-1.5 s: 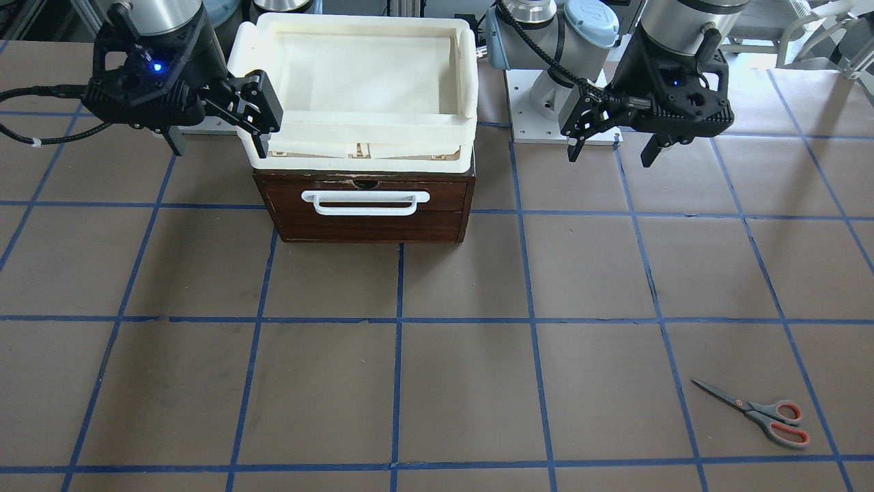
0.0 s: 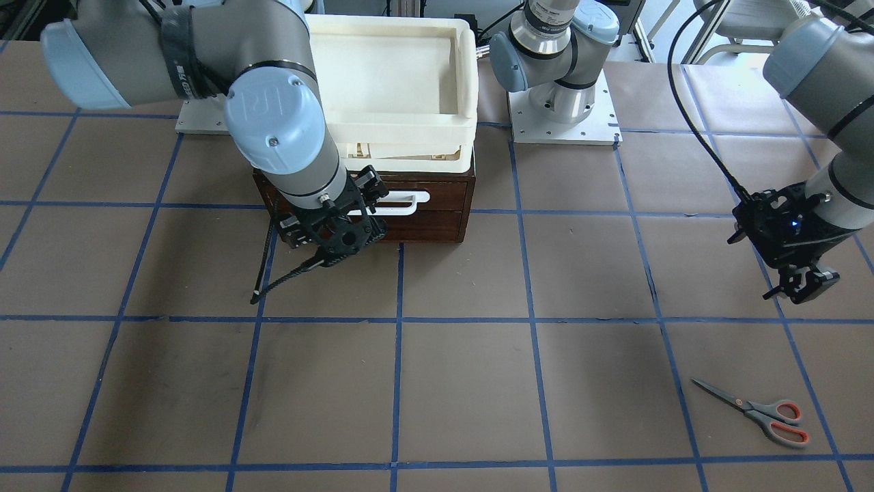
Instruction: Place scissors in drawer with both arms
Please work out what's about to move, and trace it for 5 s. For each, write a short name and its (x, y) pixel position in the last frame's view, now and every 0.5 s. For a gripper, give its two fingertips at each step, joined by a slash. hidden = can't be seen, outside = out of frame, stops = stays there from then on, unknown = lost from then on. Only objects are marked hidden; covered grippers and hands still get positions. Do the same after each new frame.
robot's left gripper: (764, 294)/(730, 245) (754, 349)/(758, 302) (755, 394)/(769, 354) (755, 421)/(767, 381) (752, 427)/(760, 386) (749, 426)/(755, 389) (747, 422)/(751, 395) (746, 421)/(750, 395) (746, 419)/(750, 397) (752, 415)/(755, 400) (758, 409)/(760, 395)
robot's right gripper: (369, 208)/(319, 236) (364, 224)/(343, 274) (377, 214)/(367, 266) (370, 217)/(372, 268) (365, 209)/(368, 259) (363, 206)/(366, 256) (364, 205)/(366, 255) (363, 207)/(365, 257) (362, 209)/(364, 254) (362, 220)/(363, 248) (363, 225)/(364, 246)

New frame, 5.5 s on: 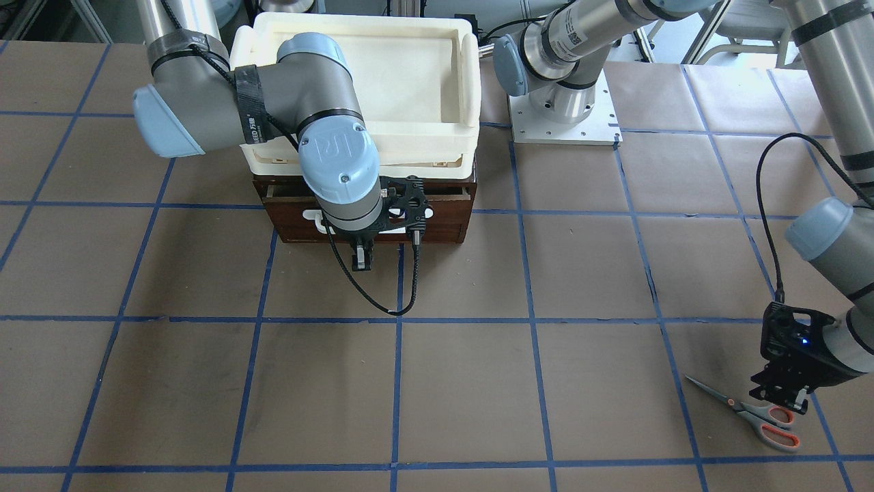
scissors with grey and orange handles: (754, 413) (754, 413) (754, 413) (754, 413) (754, 413) (748, 403) (741, 391) (735, 379) (691, 347) (639, 311) (577, 281)
wooden drawer with white handle: (369, 178) (369, 184) (368, 191) (367, 198) (366, 205) (365, 214) (364, 223) (363, 232) (363, 237) stops
robot's left gripper: (753, 396)/(754, 383) (749, 395)/(750, 378) (753, 424)/(755, 386) (745, 430)/(747, 393) (741, 426)/(743, 399) (741, 422)/(742, 403) (744, 417)/(745, 398) (727, 395)/(727, 375) (697, 360)/(696, 338) (634, 326)/(629, 303) (558, 291)/(552, 268)
robot's right gripper: (366, 230)/(366, 252) (367, 236)/(368, 258) (371, 251)/(372, 273) (372, 264)/(373, 286) (370, 269)/(371, 291) (372, 280)/(372, 303) (361, 295)/(360, 318) (357, 304)/(356, 327) (359, 311)/(358, 335) (359, 315)/(358, 339) (357, 313)/(354, 341)

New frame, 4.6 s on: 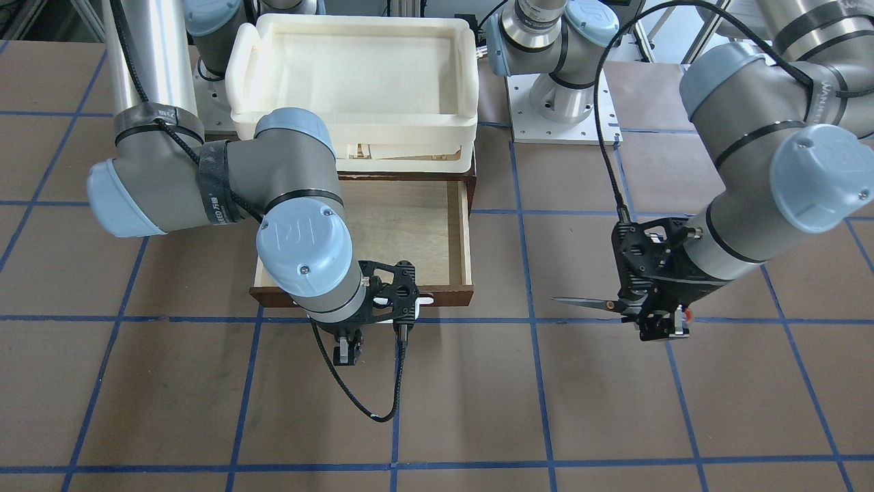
scissors with grey and orange handles: (634, 307) (571, 278) (507, 248) (454, 234) (417, 231) (401, 237) (387, 242) stops
robot's left gripper: (626, 322)/(620, 299) (551, 287)/(544, 265) (501, 262)/(495, 241) (451, 246)/(444, 225) (402, 244)/(397, 225) (386, 246)/(382, 227) (381, 257)/(378, 238) (376, 255)/(373, 236) (384, 255)/(373, 208) (529, 229)/(482, 183) (646, 190)/(577, 171)
robot's right gripper: (359, 315)/(357, 339) (356, 311)/(353, 342) (312, 271)/(291, 331) (266, 208)/(212, 261) (255, 184)/(177, 212) (253, 177)/(174, 178) stops

